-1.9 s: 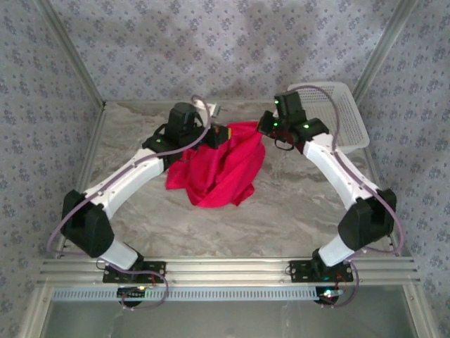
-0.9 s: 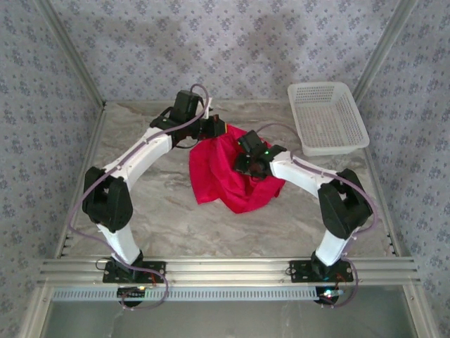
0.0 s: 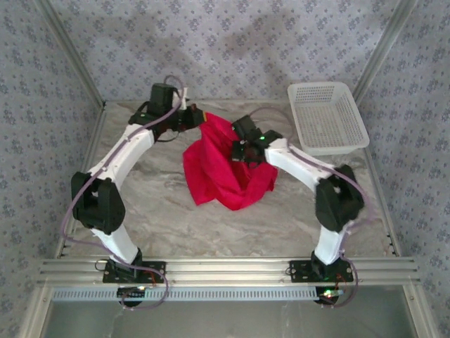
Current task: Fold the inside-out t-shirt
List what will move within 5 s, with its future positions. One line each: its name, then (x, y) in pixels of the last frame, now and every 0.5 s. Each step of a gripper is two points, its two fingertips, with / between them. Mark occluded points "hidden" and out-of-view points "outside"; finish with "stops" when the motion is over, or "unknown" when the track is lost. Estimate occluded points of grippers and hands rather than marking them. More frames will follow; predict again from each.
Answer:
red t-shirt: (226, 165) (232, 158) (233, 168) (234, 168) (235, 169) (234, 165) (229, 158) (224, 151) (222, 147) stops
robot's left gripper: (205, 118)/(205, 118) (185, 131)/(185, 131) (210, 148)/(219, 149) (224, 156)/(231, 158) (225, 156)/(233, 160) (226, 145)/(226, 145) (220, 112)/(220, 112) (217, 111)/(217, 111) (212, 89)/(212, 89) (210, 81)/(210, 81) (213, 91)/(213, 91)
robot's right gripper: (239, 155)/(240, 155) (271, 131)/(271, 131) (262, 151)/(263, 151) (263, 149)/(263, 149) (263, 148)/(263, 148) (270, 150)/(270, 150) (271, 146)/(272, 147) (248, 149)/(262, 153) (233, 165)/(233, 166) (240, 165)/(250, 168) (217, 137)/(234, 137)

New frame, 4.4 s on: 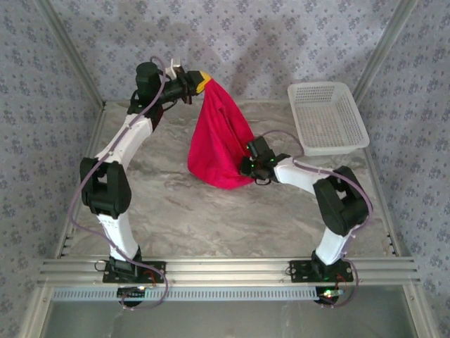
red t-shirt: (220, 143) (222, 145) (224, 147) (244, 158) (258, 165) (248, 145) (229, 124) (227, 167) (233, 163) (239, 163) (239, 163)
robot's left gripper: (209, 78)/(209, 78) (213, 91)/(213, 91) (204, 93)/(204, 93) (194, 130)/(199, 124) (212, 157)/(219, 152) (200, 138)/(200, 138) (152, 73)/(152, 73) (172, 138)/(176, 137) (161, 168)/(166, 166) (163, 176)/(169, 171) (175, 175)/(180, 170)
robot's right gripper: (242, 169)/(244, 170) (222, 139)/(239, 139) (225, 132)/(226, 132) (278, 120)/(279, 120) (287, 129)/(288, 129) (292, 115)/(292, 115) (304, 95)/(304, 95) (288, 140)/(289, 140) (302, 138)/(302, 139) (303, 133)/(304, 133) (302, 133)/(303, 134)

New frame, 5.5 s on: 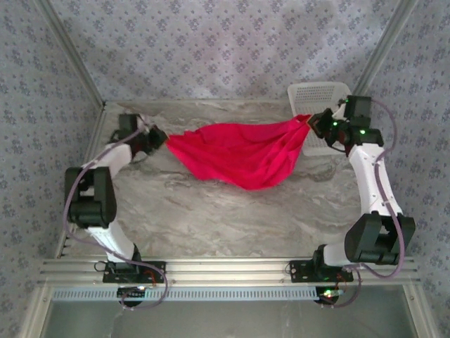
red t-shirt: (243, 151) (217, 118) (202, 119) (221, 166) (224, 170) (221, 169) stops
robot's left gripper: (167, 138)/(167, 138) (118, 67)/(118, 67) (102, 51)/(102, 51) (130, 141)/(133, 138) (224, 151)/(233, 159) (246, 173)/(251, 181) (245, 165)/(250, 173) (250, 172)/(252, 176) (251, 171)/(251, 171) (245, 139)/(245, 139) (241, 142)/(241, 142)
robot's right gripper: (309, 123)/(309, 123) (322, 110)/(322, 111) (315, 102)/(316, 103) (298, 165)/(299, 166) (291, 161)/(304, 171) (292, 179)/(302, 187) (274, 186)/(284, 192) (279, 183)/(288, 190) (274, 181)/(282, 186) (269, 184)/(270, 185) (262, 173)/(268, 175)

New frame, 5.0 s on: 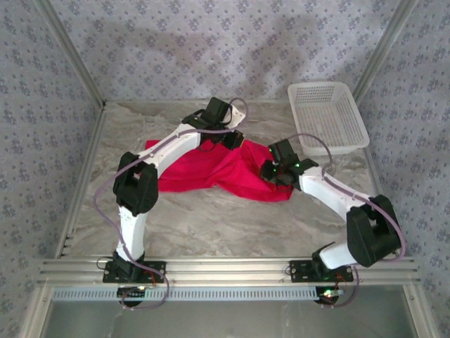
robot's left gripper: (241, 142)/(241, 142) (241, 143)/(241, 143) (241, 143)/(241, 143) (235, 136)/(235, 136) (233, 144)/(238, 145) (255, 161)/(262, 164) (261, 162)/(269, 164) (262, 160)/(262, 160) (266, 145)/(266, 145) (235, 148)/(238, 148) (154, 172)/(160, 168)
robot's right gripper: (263, 174)/(269, 176) (266, 160)/(269, 161) (261, 158)/(272, 161) (265, 153)/(265, 154) (275, 151)/(276, 152) (276, 155)/(276, 156) (276, 157)/(277, 157) (282, 165)/(283, 166) (288, 166)/(289, 166) (280, 164)/(292, 170) (251, 198)/(264, 203)

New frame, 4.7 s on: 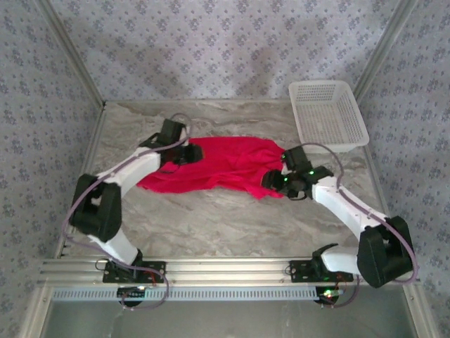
red t-shirt: (221, 165) (221, 165) (221, 165) (223, 166) (223, 166) (224, 165) (220, 129) (217, 112) (211, 128) (218, 165) (218, 174)
robot's left gripper: (195, 157)/(201, 155) (142, 179)/(149, 174) (134, 183)/(140, 177) (145, 193)/(151, 187) (162, 202)/(169, 195) (169, 191)/(169, 191) (115, 87)/(115, 87) (76, 50)/(76, 50) (90, 57)/(90, 57) (149, 119)/(155, 114) (149, 164)/(157, 160)
robot's right gripper: (265, 184)/(278, 189) (252, 200)/(263, 204) (263, 174)/(264, 174) (280, 162)/(281, 162) (278, 164)/(279, 164) (280, 162)/(281, 163) (311, 97)/(311, 98) (314, 71)/(314, 71) (318, 73)/(319, 73) (276, 101)/(282, 105) (251, 153)/(262, 156)

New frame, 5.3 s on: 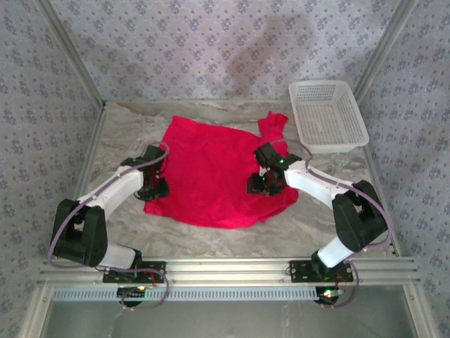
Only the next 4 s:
red t-shirt: (219, 174) (219, 174) (219, 172) (221, 165) (222, 161) (225, 157) (226, 152) stops
robot's left gripper: (154, 197)/(162, 194) (147, 210)/(153, 208) (146, 199)/(146, 199) (147, 190)/(155, 187) (160, 203)/(171, 200) (157, 182)/(157, 182) (136, 166)/(139, 161) (155, 177)/(163, 173) (146, 197)/(154, 194)
robot's right gripper: (251, 190)/(262, 192) (245, 197)/(257, 199) (254, 194)/(259, 195) (264, 180)/(264, 180) (262, 171)/(262, 172) (268, 171)/(268, 171) stops

